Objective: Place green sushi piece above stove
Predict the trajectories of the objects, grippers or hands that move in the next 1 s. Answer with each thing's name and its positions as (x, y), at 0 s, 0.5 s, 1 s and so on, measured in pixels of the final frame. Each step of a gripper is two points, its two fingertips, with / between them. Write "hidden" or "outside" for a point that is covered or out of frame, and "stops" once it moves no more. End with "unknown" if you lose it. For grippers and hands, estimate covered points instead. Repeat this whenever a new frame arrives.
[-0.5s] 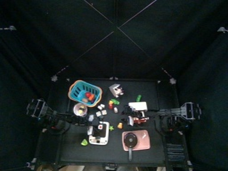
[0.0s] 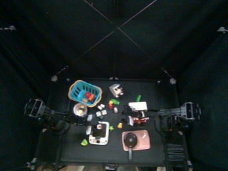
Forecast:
sushi roll with red center: (99, 126) (97, 119) (96, 119)
robot's left gripper: (100, 123)/(99, 130) (98, 116)/(98, 123) (98, 115)/(98, 122)

